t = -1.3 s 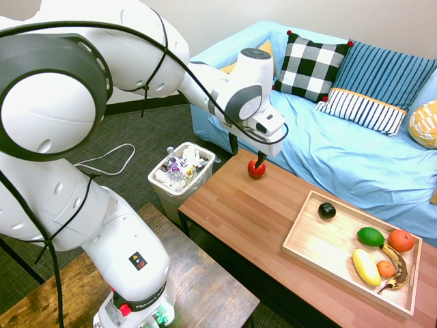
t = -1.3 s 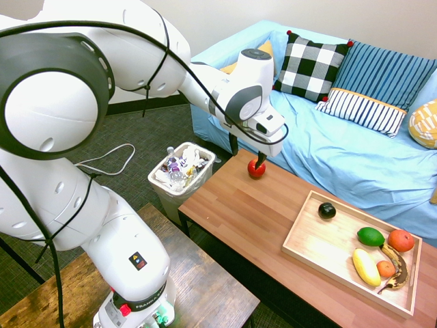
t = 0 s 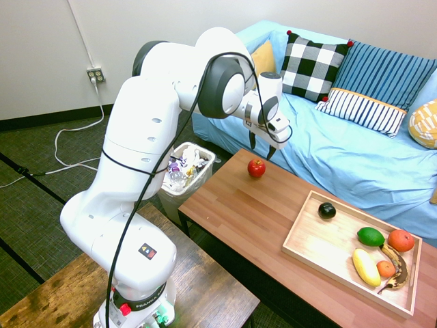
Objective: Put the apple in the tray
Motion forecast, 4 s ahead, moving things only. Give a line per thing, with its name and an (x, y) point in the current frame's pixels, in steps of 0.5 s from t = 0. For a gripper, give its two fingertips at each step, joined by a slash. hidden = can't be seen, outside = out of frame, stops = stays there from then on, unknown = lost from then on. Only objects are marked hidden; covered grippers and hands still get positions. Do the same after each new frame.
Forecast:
red apple: (256, 168) (256, 168) (256, 168) (259, 166) (272, 156) (320, 189) (322, 220) (322, 233) (322, 234)
gripper: (269, 157)/(256, 146) (268, 165)/(255, 155) (265, 171)/(252, 161) (265, 171)/(253, 161) (281, 160)/(270, 151) (326, 194)/(316, 179) (330, 232)/(322, 216) (327, 241)/(319, 224) (328, 242)/(319, 223)

